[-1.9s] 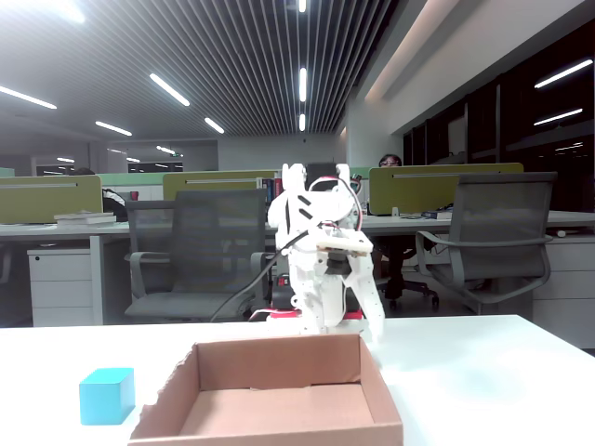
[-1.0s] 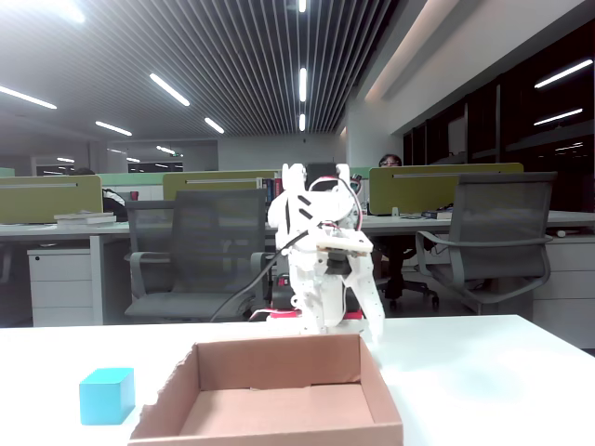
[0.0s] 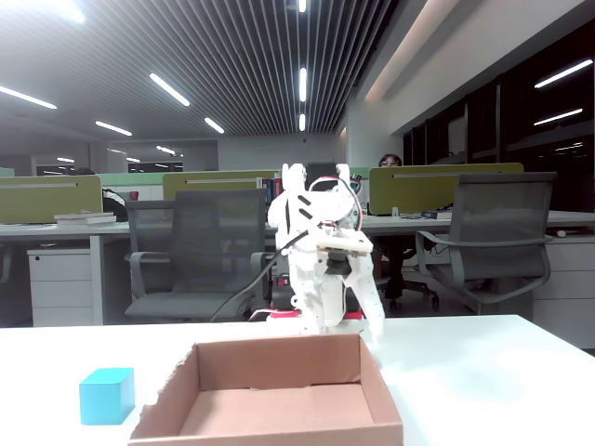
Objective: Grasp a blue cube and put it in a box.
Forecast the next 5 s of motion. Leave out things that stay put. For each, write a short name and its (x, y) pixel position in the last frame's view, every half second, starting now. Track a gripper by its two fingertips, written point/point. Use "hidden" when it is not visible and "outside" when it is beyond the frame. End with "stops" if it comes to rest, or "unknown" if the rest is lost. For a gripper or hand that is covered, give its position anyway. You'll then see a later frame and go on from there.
white robot gripper: (323, 342)/(377, 342) (324, 341)/(380, 340) (302, 276)/(354, 277) (237, 276)/(290, 277) (171, 276)/(227, 278) (105, 309)/(171, 313) (76, 345)/(156, 345) (63, 379)/(141, 382) (65, 388)/(135, 392) (70, 390)/(131, 395) (76, 392)/(128, 397)

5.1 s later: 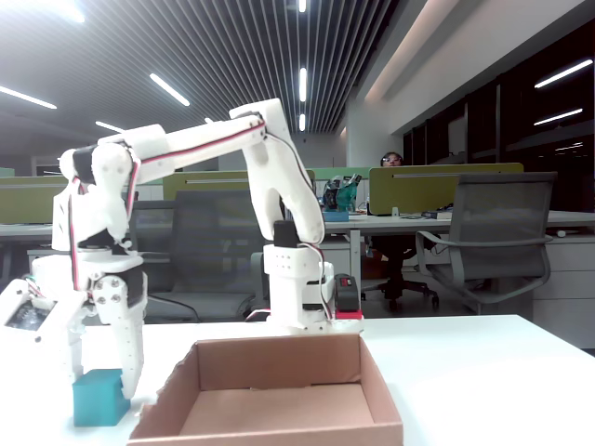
blue cube: (101, 398) (112, 376) (136, 311) (221, 269) (245, 325) (268, 381) (276, 403) stops
white robot gripper: (77, 392)/(127, 398) (90, 370)/(140, 376) (114, 309)/(165, 314) (195, 271)/(252, 274) (219, 327)/(275, 330) (243, 383)/(298, 386) (253, 405)/(309, 407) (252, 397)/(309, 399) (244, 357)/(302, 359) (252, 301)/(308, 303) (270, 292)/(321, 294)

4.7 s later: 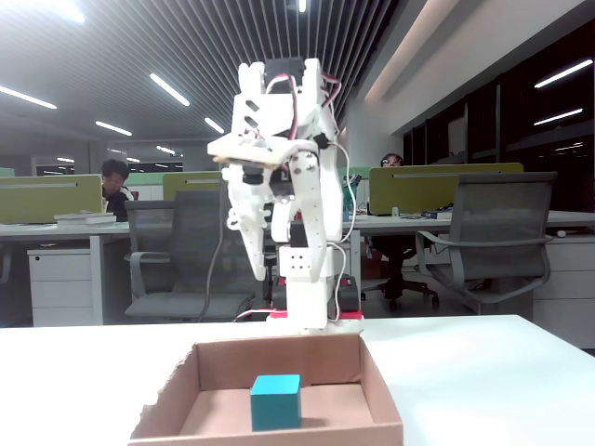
white robot gripper: (260, 280)/(314, 282) (277, 300)/(326, 302) (293, 320)/(338, 322) (296, 332)/(343, 334) (298, 338)/(345, 341) stops

